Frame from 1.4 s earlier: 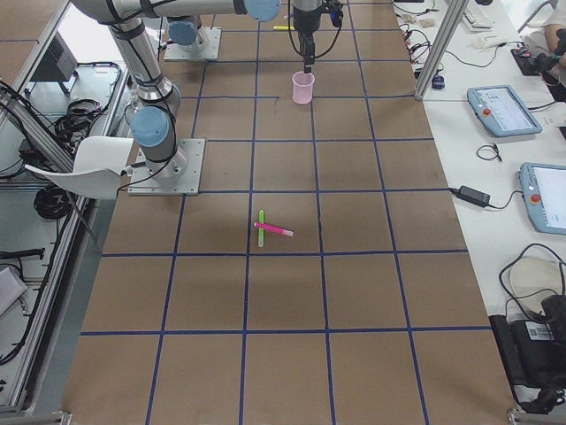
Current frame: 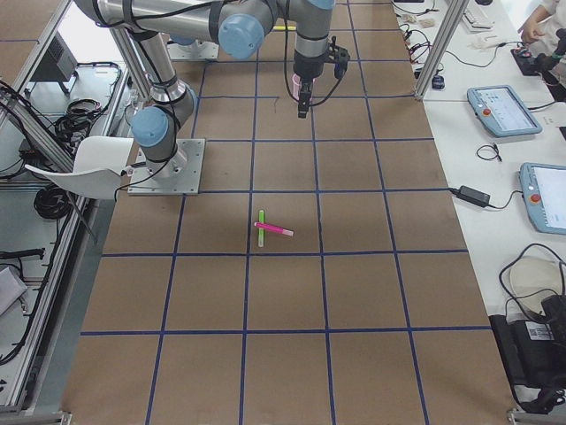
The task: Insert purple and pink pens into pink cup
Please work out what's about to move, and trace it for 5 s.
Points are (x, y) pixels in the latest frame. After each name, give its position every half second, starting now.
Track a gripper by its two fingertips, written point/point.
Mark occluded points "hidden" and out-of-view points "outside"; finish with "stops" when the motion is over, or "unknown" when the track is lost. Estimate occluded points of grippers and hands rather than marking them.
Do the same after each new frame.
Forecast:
pink pen: (273, 228) (273, 228) (273, 228) (273, 228) (273, 228) (273, 228) (273, 228) (273, 228) (275, 229) (281, 224) (289, 193)
left gripper: (302, 119)/(302, 112) (289, 158)/(290, 152) (276, 198)/(278, 191) (266, 226)/(268, 219) (262, 228)/(264, 221) (259, 230)/(261, 223) (258, 230)/(260, 223) (258, 230)/(259, 224) (259, 229)/(260, 224) (264, 224)/(265, 220) (271, 191)/(272, 187)

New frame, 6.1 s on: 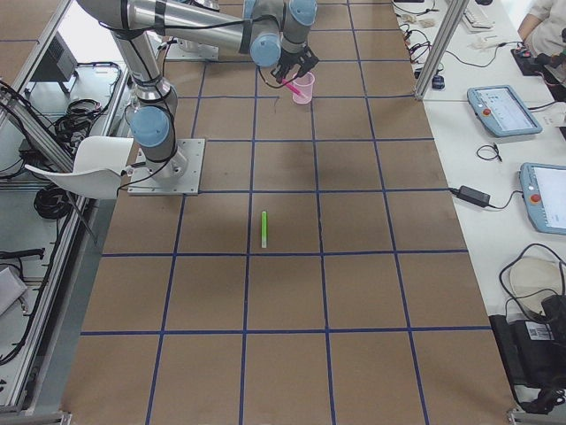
left gripper: (279, 81)/(281, 79) (288, 58)/(289, 56) (295, 60)/(296, 59) (301, 63)/(301, 61) (300, 68)/(301, 65) (300, 72)/(301, 69) (304, 79)/(305, 75) (309, 87)/(309, 82) (315, 94)/(314, 89) (320, 96)/(319, 90) (325, 98)/(325, 92)

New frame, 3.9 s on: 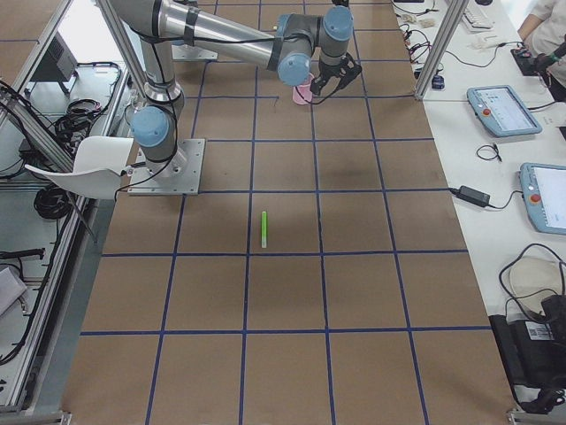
left gripper: (314, 94)/(313, 89) (319, 96)/(319, 90) (324, 97)/(324, 91) (326, 96)/(326, 90) (325, 93)/(326, 87) (325, 89)/(326, 83) (325, 87)/(325, 81) (325, 87)/(325, 81) (324, 84)/(324, 79) (321, 81)/(322, 74) (318, 78)/(319, 72)

